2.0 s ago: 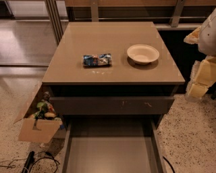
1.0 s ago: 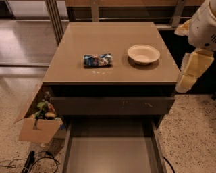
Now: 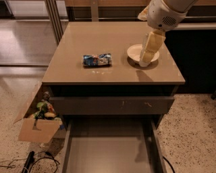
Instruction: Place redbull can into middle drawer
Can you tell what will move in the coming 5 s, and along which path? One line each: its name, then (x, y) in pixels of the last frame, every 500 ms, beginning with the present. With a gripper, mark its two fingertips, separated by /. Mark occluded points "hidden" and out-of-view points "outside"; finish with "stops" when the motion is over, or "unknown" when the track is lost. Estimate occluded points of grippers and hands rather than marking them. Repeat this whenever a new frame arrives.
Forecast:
robot gripper: (143, 65)/(138, 18) (134, 65)/(135, 21) (127, 64)/(130, 22) (114, 64)/(121, 25) (102, 64)/(109, 30) (98, 65)/(104, 33) (96, 69)/(101, 37) (95, 72)/(99, 43) (94, 73)/(99, 46) (94, 68)/(96, 53) (93, 66)/(95, 55)

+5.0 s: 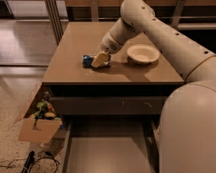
blue and silver Red Bull can: (97, 60) (96, 62) (96, 60) (99, 55) (105, 54) (113, 62) (124, 84) (120, 91) (116, 104) (111, 121) (106, 139)
robot gripper: (93, 66)/(95, 55) (93, 67)/(95, 56) (93, 66)/(94, 55) (96, 61)/(97, 49) (101, 60)/(103, 47) (108, 68)/(110, 54) (117, 91)/(120, 73) (114, 97)/(116, 80) (110, 110)/(113, 94) (105, 127)/(109, 111) (100, 144)/(105, 129)

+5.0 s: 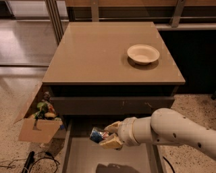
blue and silver Red Bull can: (106, 139) (111, 139) (116, 137) (113, 137) (110, 137) (109, 138) (110, 140) (112, 141) (113, 143) stops
robot gripper: (100, 144)/(105, 129) (106, 145)/(110, 131) (111, 143)/(115, 129) (108, 143)/(112, 129) (105, 142)/(109, 130) (104, 142)/(107, 131) (106, 144)/(109, 132) (107, 145)/(111, 134) (109, 146)/(112, 135) stops

